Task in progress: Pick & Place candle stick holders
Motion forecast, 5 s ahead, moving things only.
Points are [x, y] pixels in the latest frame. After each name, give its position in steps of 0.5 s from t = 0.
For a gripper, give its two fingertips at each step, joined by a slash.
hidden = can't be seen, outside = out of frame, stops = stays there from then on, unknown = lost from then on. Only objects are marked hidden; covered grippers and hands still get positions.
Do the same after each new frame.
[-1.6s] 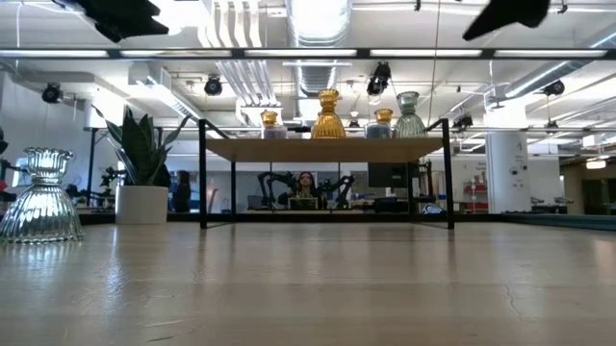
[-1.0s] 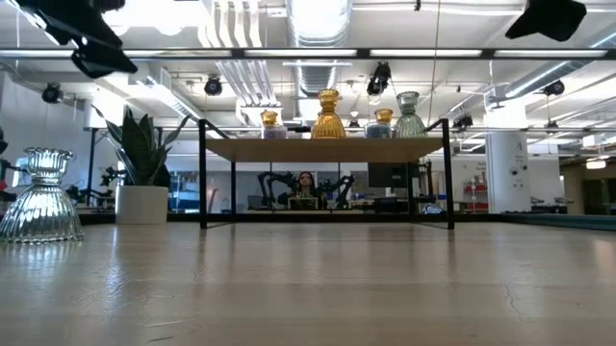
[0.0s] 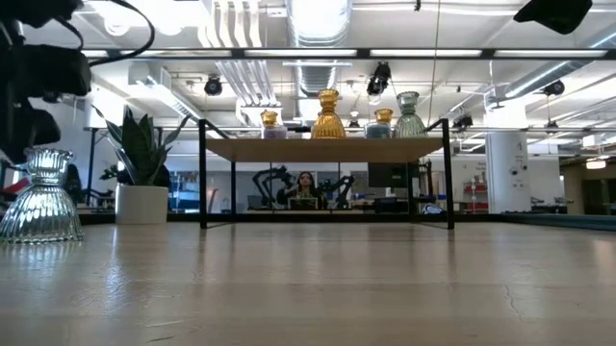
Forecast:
clear ribbed glass candlestick holder: [43, 197] [80, 197] [116, 198] [138, 198] [139, 198] [156, 184] [195, 148] [235, 112] [257, 107] [254, 117] [254, 118]
robot's left gripper: [15, 164]/outside [45, 198]/[31, 184] [122, 186]/[111, 172] [138, 186]/[123, 167] [158, 185]/[141, 176] [171, 186]/[162, 181] [231, 101]/[229, 93] [257, 76]/[266, 72] [267, 95]/[276, 93] [264, 107]/[273, 106] [263, 113]/[272, 111]

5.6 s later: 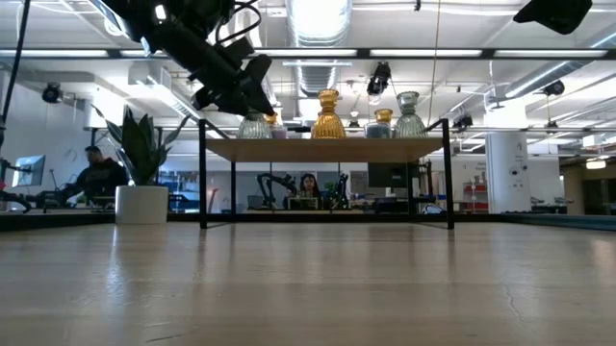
robot's left gripper: [263, 114]/[274, 111] [260, 114]/[277, 110] [259, 101]/[280, 95] [257, 4]/outside outside outside [133, 6]/outside [146, 70]/[103, 68] [157, 96]/[133, 74] [159, 98]/[137, 78] [159, 98]/[137, 78]

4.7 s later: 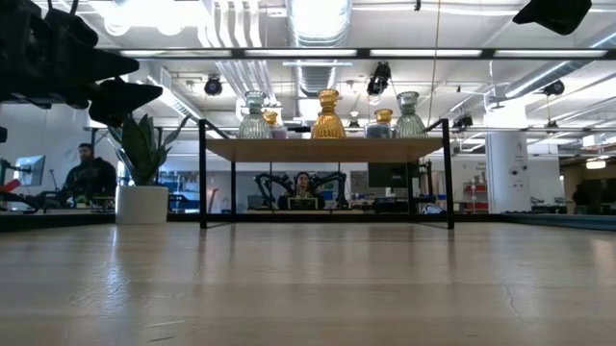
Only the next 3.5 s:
robot's right gripper: outside/[518, 19] outside outside outside/[468, 26] [501, 50]/[470, 72] [507, 72]/[475, 91] [506, 77]/[474, 95] [506, 77]/[474, 95]

